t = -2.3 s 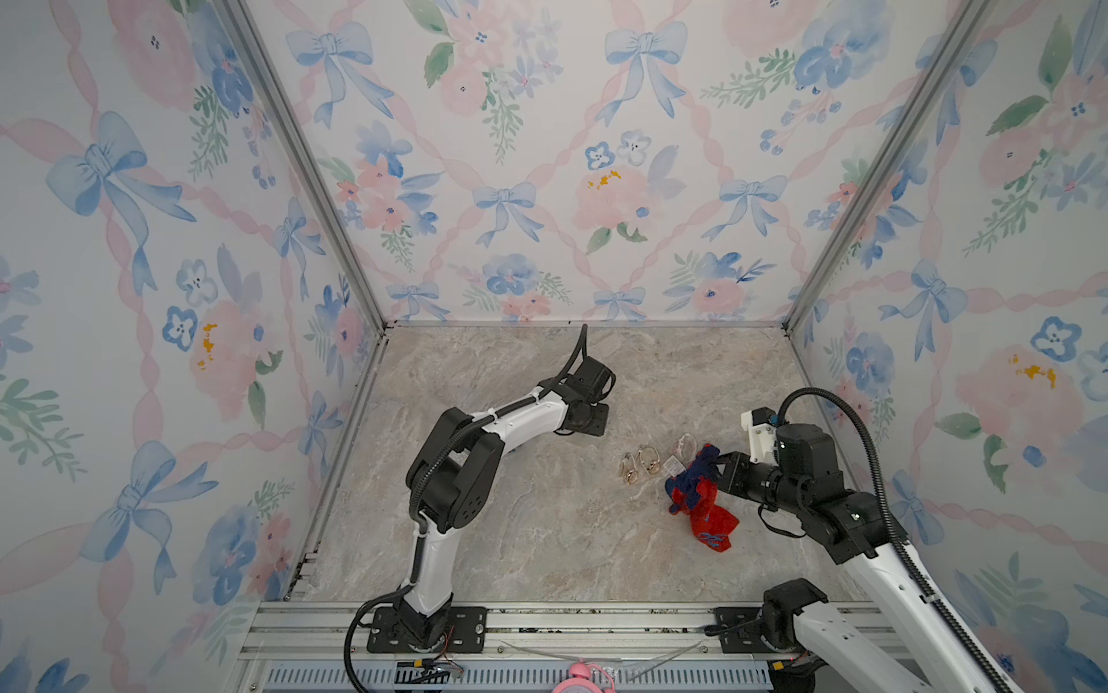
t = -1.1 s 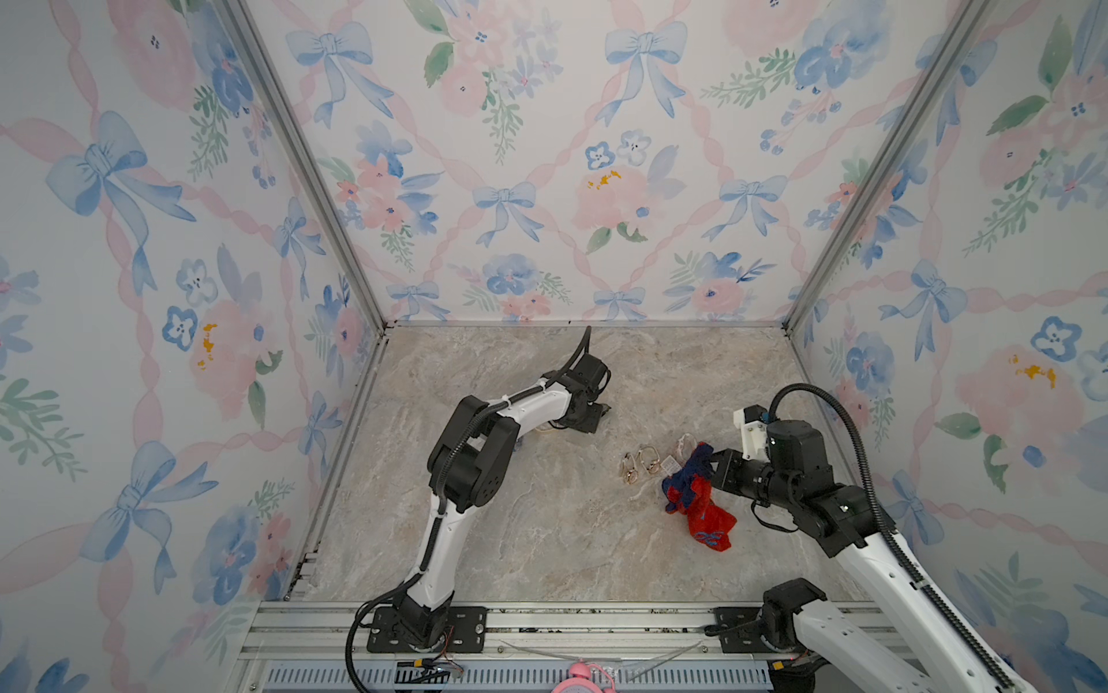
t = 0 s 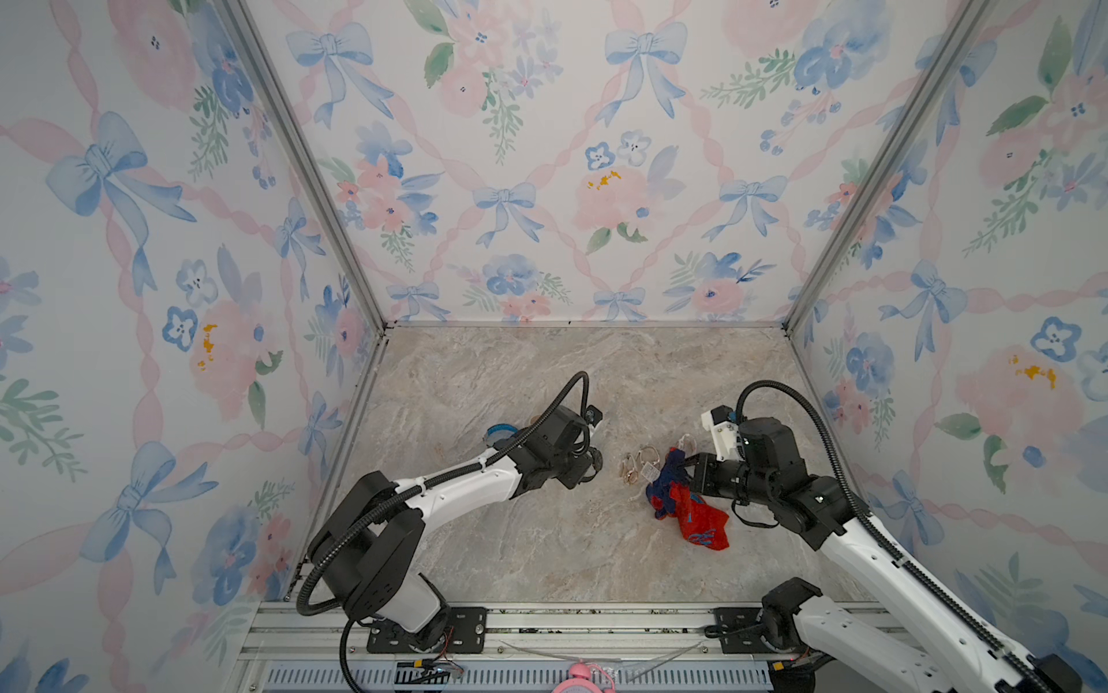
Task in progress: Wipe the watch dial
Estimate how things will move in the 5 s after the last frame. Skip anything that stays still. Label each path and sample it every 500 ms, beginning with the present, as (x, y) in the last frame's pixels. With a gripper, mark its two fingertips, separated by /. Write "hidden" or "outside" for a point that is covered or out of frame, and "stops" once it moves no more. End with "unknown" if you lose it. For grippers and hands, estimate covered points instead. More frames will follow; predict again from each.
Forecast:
black wristwatch: (589, 463) (589, 471) (589, 479) (589, 487) (576, 501) (574, 508) (575, 509) (579, 504) (576, 477) (576, 464) (566, 464)
red and navy cloth: (686, 501) (668, 501) (651, 501) (634, 501) (646, 495) (649, 495) (649, 497) (649, 497) (646, 497) (624, 493) (600, 491)
robot's left gripper: (579, 455)/(580, 456) (597, 459)/(598, 460) (588, 461)/(589, 461) (581, 477)/(582, 478) (565, 488)/(565, 489) (563, 489)/(569, 499) (567, 484)/(575, 499) (576, 489)/(576, 490) (568, 465)/(568, 466) (571, 449)/(571, 450) (577, 454)/(577, 455)
robot's right gripper: (673, 467)/(674, 467) (640, 481)/(641, 481) (623, 474)/(624, 474) (629, 470)/(630, 470) (650, 462)/(652, 462) (660, 462)/(661, 463) (661, 464)/(663, 464) (663, 466)/(664, 466) (655, 464)/(656, 465) (619, 467)/(620, 467) (588, 458)/(589, 458)

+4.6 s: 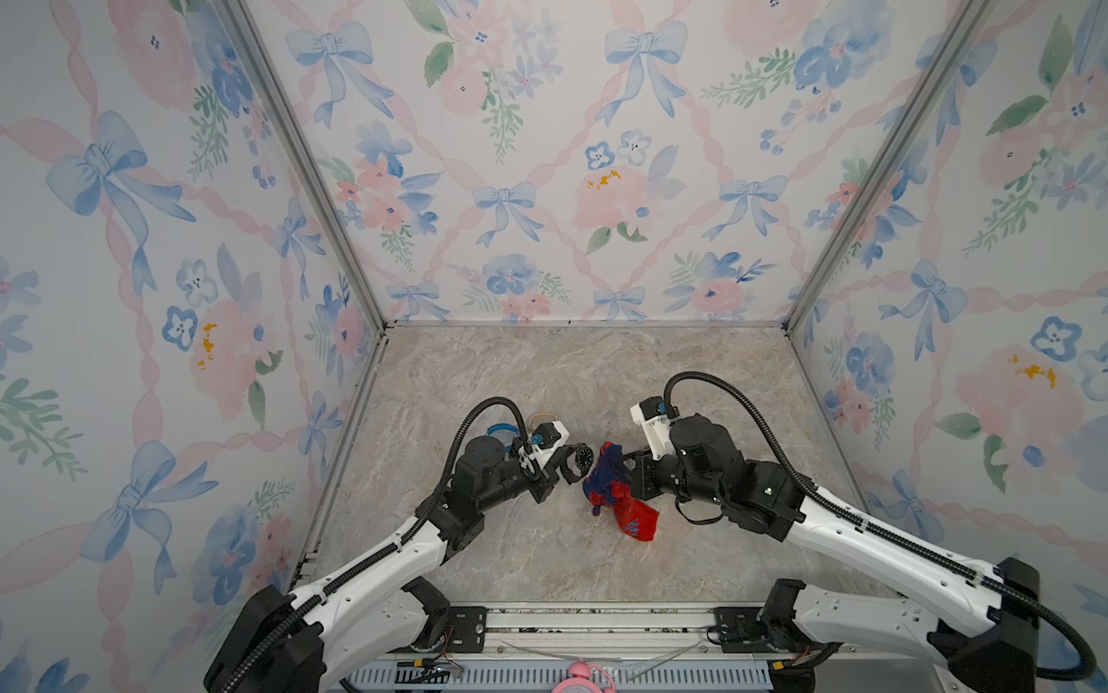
black wristwatch: (576, 463) (563, 464) (564, 466) (569, 483) (574, 499) (577, 507) (580, 509) hidden hidden hidden hidden
red and navy cloth: (618, 492) (595, 490) (596, 490) (627, 490) (658, 490) (671, 491) stops
robot's left gripper: (573, 449)/(573, 449) (577, 453)/(577, 453) (579, 454)/(579, 455) (577, 471)/(577, 471) (575, 491)/(575, 492) (570, 489)/(582, 507) (565, 470)/(588, 499) (570, 485)/(593, 519) (568, 492)/(589, 526) (574, 500)/(581, 512) (576, 504)/(578, 506)
robot's right gripper: (612, 464)/(613, 463) (585, 461)/(586, 460) (590, 462)/(592, 461) (666, 450)/(667, 449) (678, 458)/(680, 458) (685, 460)/(687, 460) stops

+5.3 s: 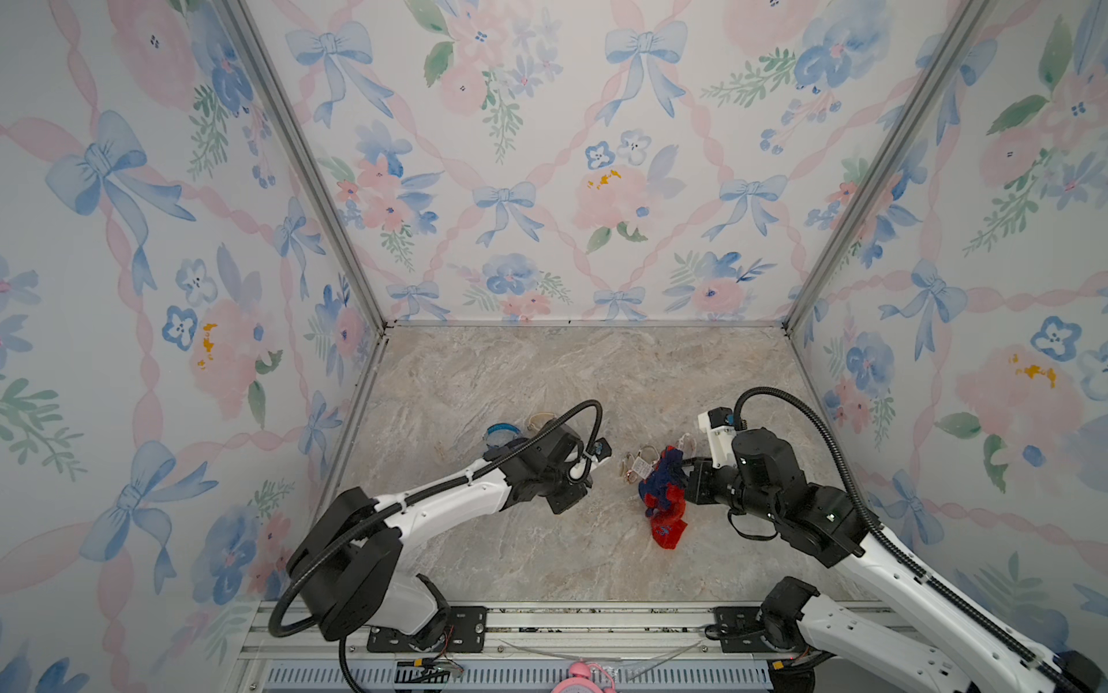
red and navy cloth: (663, 494) (625, 502) (616, 506) (616, 505) (622, 504) (617, 514) (613, 516) (612, 519) (612, 512) stops
robot's right gripper: (671, 467)/(672, 467) (623, 475)/(624, 475) (592, 473)/(593, 473) (596, 471)/(597, 470) (615, 473)/(617, 472) (591, 491)/(593, 490) (593, 486)/(595, 485) (612, 482)/(614, 481) (593, 481)/(594, 480) (594, 483)/(595, 483) (607, 473)/(609, 473)

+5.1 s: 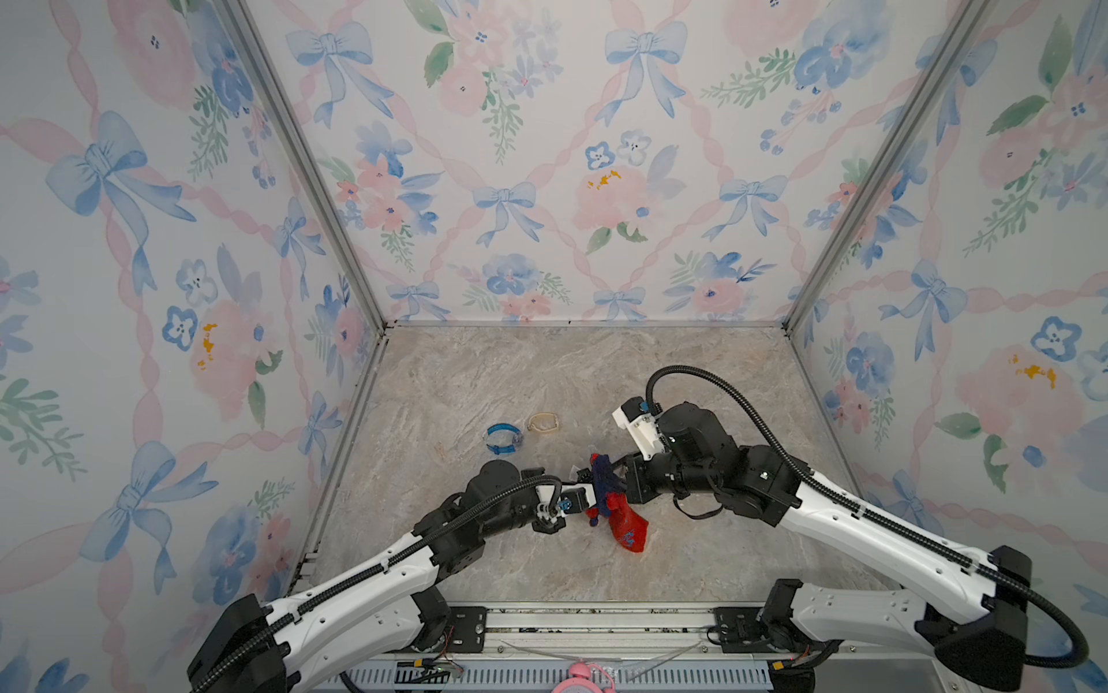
robot's right gripper: (602, 476)/(603, 475) (591, 480)/(592, 480) (615, 476)/(616, 476) (586, 482)/(587, 482) (608, 483)/(610, 483) (600, 476)/(601, 475) (601, 480)/(602, 480) (609, 479)/(611, 479) (586, 502)/(588, 501) (591, 489)/(592, 489) (605, 482)/(607, 482)

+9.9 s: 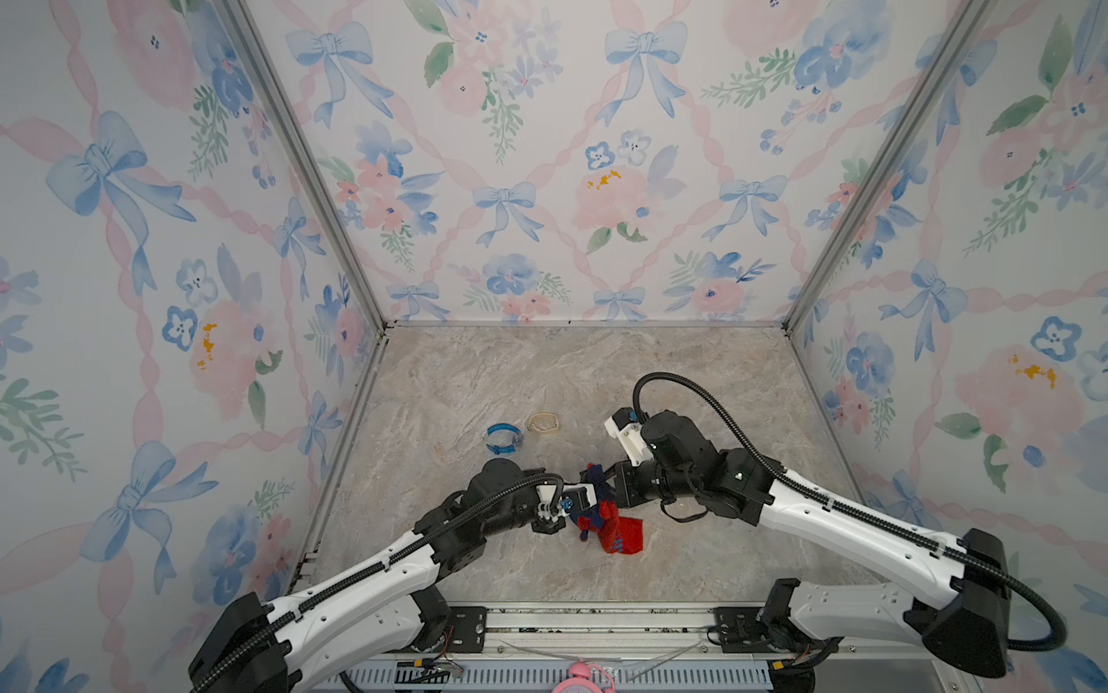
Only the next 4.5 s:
red and navy cloth: (608, 515) (608, 513) (610, 507) (607, 512) (612, 508) (606, 515) (617, 511) (667, 499) (693, 501) (710, 504)
robot's left gripper: (585, 486)/(585, 487) (585, 487)/(585, 488) (588, 485)/(588, 486) (585, 488)/(585, 489) (587, 484)/(587, 485) (584, 487)/(584, 488) (586, 484)/(586, 485) (584, 488)/(584, 489) (590, 488)/(590, 489) (610, 472)/(612, 479)
robot's right gripper: (595, 485)/(596, 485) (608, 483)/(609, 483) (594, 476)/(595, 475) (602, 485)/(603, 485) (606, 480)/(608, 479) (594, 484)/(595, 484) (619, 482)/(620, 482) (689, 468)/(690, 468) (716, 470)/(717, 470) (726, 474)/(727, 474)

